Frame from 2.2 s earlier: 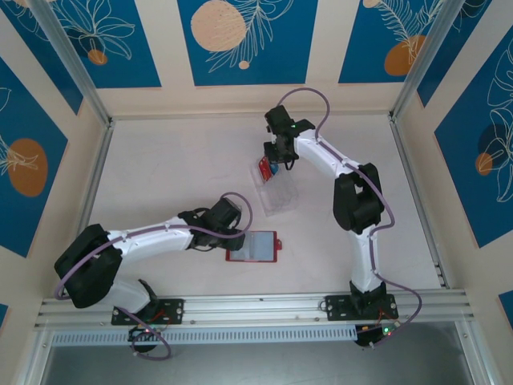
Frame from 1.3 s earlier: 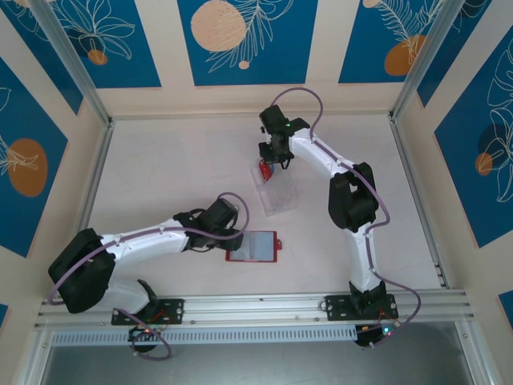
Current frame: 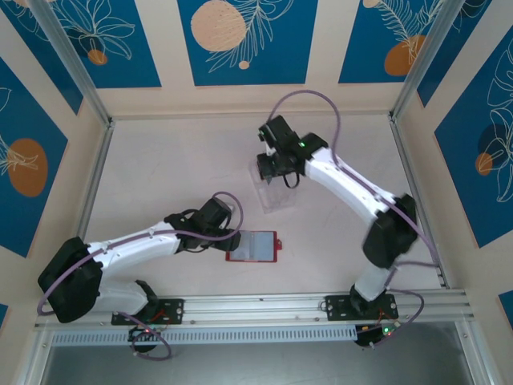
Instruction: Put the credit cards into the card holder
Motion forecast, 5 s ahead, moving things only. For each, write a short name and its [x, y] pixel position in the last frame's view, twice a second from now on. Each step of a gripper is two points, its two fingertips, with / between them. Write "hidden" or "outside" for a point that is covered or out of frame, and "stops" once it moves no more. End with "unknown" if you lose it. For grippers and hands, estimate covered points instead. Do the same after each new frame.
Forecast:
blue credit card: [267, 172] [265, 211] [256, 223] [254, 227] [260, 231] [260, 230] [259, 232] [259, 235] [260, 239] [265, 240] [265, 240]
robot's left gripper: [221, 235]/[235, 239] [223, 238]/[237, 242] [229, 243]/[240, 246] stops
robot's right gripper: [268, 167]/[269, 167] [268, 210]/[268, 210] [258, 221]/[258, 221] [255, 224]/[255, 224] [264, 232]/[264, 232] [262, 230]/[263, 230] [261, 231]/[261, 232] [261, 234]/[261, 234] [263, 239]/[264, 239] [268, 240]/[268, 240] [268, 239]/[268, 239]

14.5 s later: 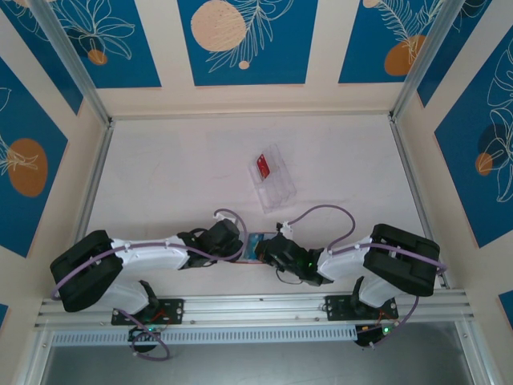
blue credit card: [255, 247] [255, 247] [254, 247] [250, 247] [247, 246] [246, 246] [246, 246] [246, 246] [242, 248] [239, 249] [237, 249]
robot's left gripper: [229, 246]/[238, 247] [229, 246]/[238, 248] [229, 246]/[238, 248] [229, 246]/[238, 248] [227, 246]/[236, 248] [227, 246]/[236, 248] [227, 246]/[236, 248] [226, 246]/[236, 248] [223, 247]/[234, 249] [215, 252]/[224, 253] [215, 255]/[220, 256]
robot's right gripper: [258, 247]/[258, 247] [258, 247]/[259, 247] [258, 247]/[258, 247] [254, 247]/[254, 247] [247, 246]/[250, 247] [258, 251]/[264, 251] [261, 245]/[261, 245] [258, 245]/[259, 245] [252, 244]/[253, 244] [248, 245]/[249, 245] [247, 245]/[249, 245]

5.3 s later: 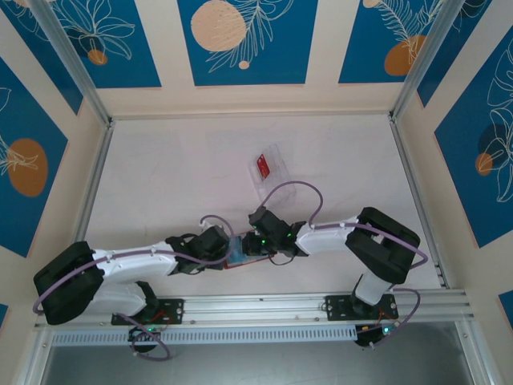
robot's left gripper: [216, 256]/[220, 256] [215, 255]/[220, 256] [215, 255]/[221, 256] [215, 255]/[221, 256] [215, 255]/[221, 256] [216, 255]/[222, 256] [215, 254]/[222, 256] [210, 250]/[222, 252] [205, 251]/[220, 253] [216, 245]/[230, 248] [219, 247]/[230, 249]
robot's right gripper: [244, 247]/[246, 247] [248, 239]/[254, 238] [252, 234]/[261, 231] [253, 237]/[261, 234] [253, 236]/[254, 236] [244, 238]/[245, 238] [232, 239]/[239, 238] [236, 242]/[241, 241] [232, 236]/[239, 235] [252, 173]/[260, 172] [258, 160]/[266, 158]

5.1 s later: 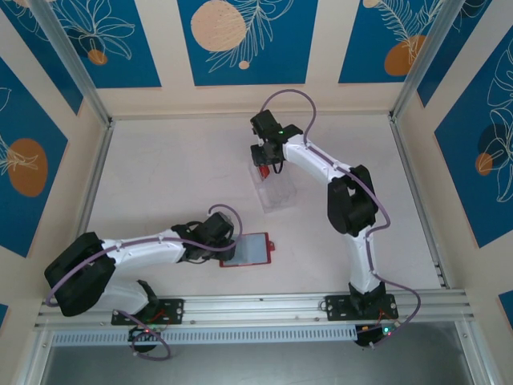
red credit card: [263, 167] [263, 167] [263, 167] [262, 167] [261, 164] [260, 163] [259, 190] [261, 218] [254, 229] [252, 233] [251, 233]
robot's right gripper: [259, 160]/[266, 158] [261, 160]/[268, 158] [262, 161]/[267, 159] [262, 162]/[264, 162] [261, 161]/[262, 161] [259, 147]/[260, 147] [264, 189]/[264, 188] [266, 215]/[267, 215] [256, 224]/[257, 224] [256, 230]/[257, 230] [255, 228]/[255, 229]

